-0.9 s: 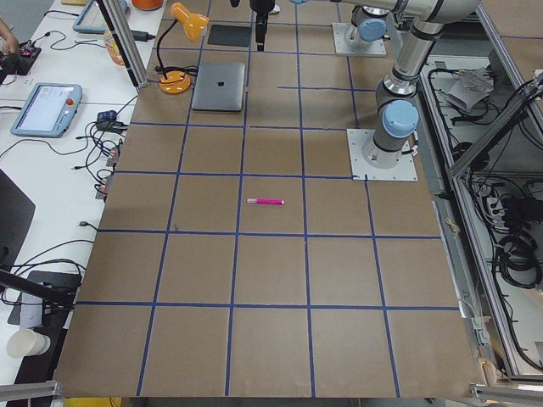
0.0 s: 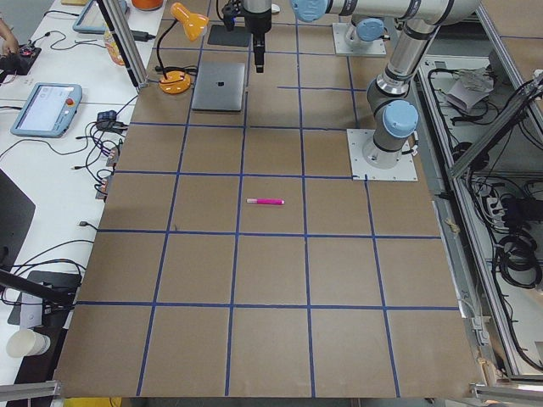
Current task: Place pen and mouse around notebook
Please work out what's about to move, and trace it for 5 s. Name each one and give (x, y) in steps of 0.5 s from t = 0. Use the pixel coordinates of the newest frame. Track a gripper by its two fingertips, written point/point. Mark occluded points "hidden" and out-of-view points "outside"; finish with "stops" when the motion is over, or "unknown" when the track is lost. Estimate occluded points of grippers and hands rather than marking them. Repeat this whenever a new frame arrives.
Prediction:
pink pen: (266, 201) (266, 201) (266, 201) (266, 201) (266, 200) (266, 195) (266, 191) (267, 168) (269, 130) (271, 95) (272, 87)
white computer mouse: (269, 8) hidden hidden hidden (269, 8) (269, 8) (269, 8) (268, 7) (267, 4) (265, 1) (251, 3)
right gripper: (260, 73)/(260, 67) (259, 118)/(258, 112) (261, 152)/(260, 144) (262, 184)/(263, 176) (264, 208)/(265, 199) (267, 202)/(266, 194) (270, 195)/(268, 190) (271, 171)/(268, 166) (272, 132)/(269, 129) (273, 96)/(269, 95) (275, 88)/(270, 86)
left gripper: outside outside outside outside outside outside (269, 12)/(269, 6) (269, 11)/(268, 5) (268, 9)/(267, 2) (266, 7)/(265, 0) (251, 9)/(251, 2)

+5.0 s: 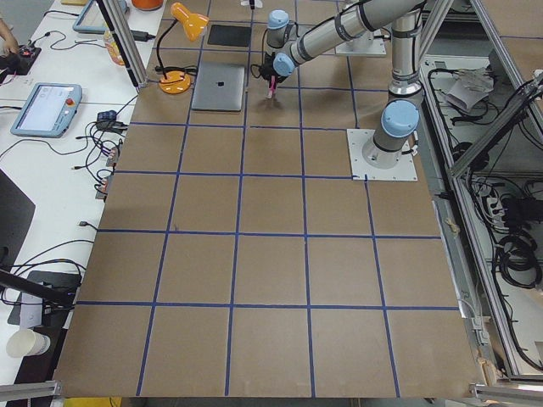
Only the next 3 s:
white computer mouse: (252, 3) (235, 14) (230, 25) (228, 29) stops
right gripper: (275, 88)/(270, 86) (279, 87)/(270, 86) (282, 80)/(274, 75) (280, 77)/(274, 72) (276, 74)/(273, 69) (273, 71)/(272, 66) (263, 70)/(263, 65)
left gripper: (252, 8)/(252, 2) (236, 20)/(235, 12) (230, 30)/(230, 23) (229, 28)/(229, 22) (229, 25)/(229, 18) (229, 22)/(228, 15) outside

